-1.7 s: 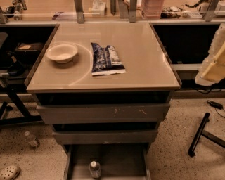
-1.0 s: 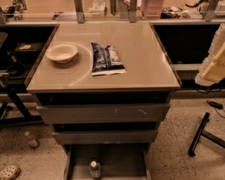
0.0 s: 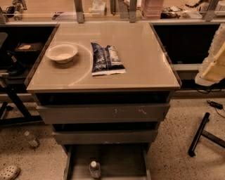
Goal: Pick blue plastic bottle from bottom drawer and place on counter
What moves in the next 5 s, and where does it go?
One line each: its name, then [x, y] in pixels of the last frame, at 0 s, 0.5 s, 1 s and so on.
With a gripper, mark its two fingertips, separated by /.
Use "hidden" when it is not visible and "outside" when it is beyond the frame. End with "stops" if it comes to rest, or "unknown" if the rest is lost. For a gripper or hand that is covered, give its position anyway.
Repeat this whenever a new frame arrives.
robot gripper: [200, 82]/[216, 0] [191, 100]/[197, 10] [167, 148]/[172, 63] [158, 165]/[162, 83] [148, 171]/[155, 97] [139, 171]/[148, 109] [129, 171]/[142, 120] [128, 173]/[141, 124] [125, 177]/[139, 134] [122, 179]/[137, 142] [122, 179]/[137, 145]

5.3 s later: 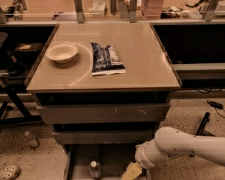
robot gripper: [123, 179]/[136, 147] [118, 177]/[129, 143] [115, 178]/[123, 143] [114, 179]/[120, 146] [113, 179]/[117, 149] [112, 179]/[115, 151] [111, 179]/[114, 152] [107, 179]/[110, 151] [105, 179]/[109, 150] [100, 179]/[105, 150] [98, 179]/[103, 150]

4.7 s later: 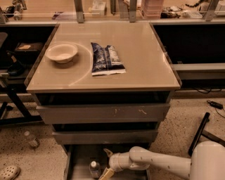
clear plastic bottle with white cap: [95, 170] [95, 170] [95, 170] [95, 170] [95, 170] [95, 169] [95, 169] [94, 169] [95, 168] [96, 165] [97, 162]
robot gripper: [98, 179]/[104, 149] [98, 179]/[103, 151] [95, 179]/[99, 151] [94, 179]/[98, 152] [92, 178]/[95, 153] [89, 175]/[92, 155] [86, 173]/[89, 157] [86, 171]/[88, 159] [87, 169]/[89, 159] [88, 166]/[90, 156] [88, 162]/[91, 152]

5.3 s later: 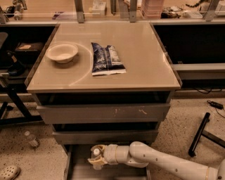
clear plastic bottle with white cap: [97, 159] [97, 159] [96, 157] [97, 155] [97, 153] [97, 150] [98, 146] [101, 143] [111, 136] [120, 131] [128, 126]
robot gripper: [88, 160]/[91, 150] [88, 159]/[91, 149] [86, 157]/[90, 147] [86, 156]/[90, 144] [86, 154]/[90, 142] [86, 152]/[90, 139] [85, 148]/[89, 135] [88, 145]/[92, 132] [97, 137]/[103, 124] [105, 131]/[111, 118] [113, 125]/[120, 111]

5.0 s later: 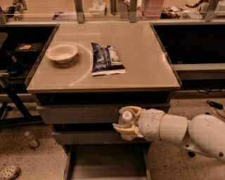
clear plastic bottle with white cap: [128, 126] [141, 115] [147, 107] [151, 100] [156, 91] [165, 72] [171, 51] [164, 43] [153, 42] [148, 44] [145, 46]
robot gripper: [113, 125]/[120, 111] [126, 112]/[133, 99] [131, 105]/[139, 92] [135, 98]/[142, 85] [140, 89]/[147, 75] [149, 68]/[157, 54] [155, 47]/[162, 33] [150, 37]/[156, 25] [140, 36]/[144, 26] [136, 37]/[141, 28] [134, 39]/[137, 31]

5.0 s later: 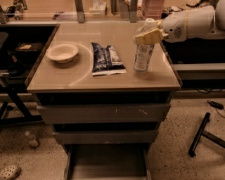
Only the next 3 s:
clear plastic bottle with white cap: [145, 46] [144, 50] [145, 52] stops
robot gripper: [134, 39]/[137, 31] [134, 42]/[137, 34] [134, 44]/[138, 36] [134, 44]/[138, 36] [135, 46]/[139, 34] [136, 50]/[142, 32] [137, 53]/[144, 29]

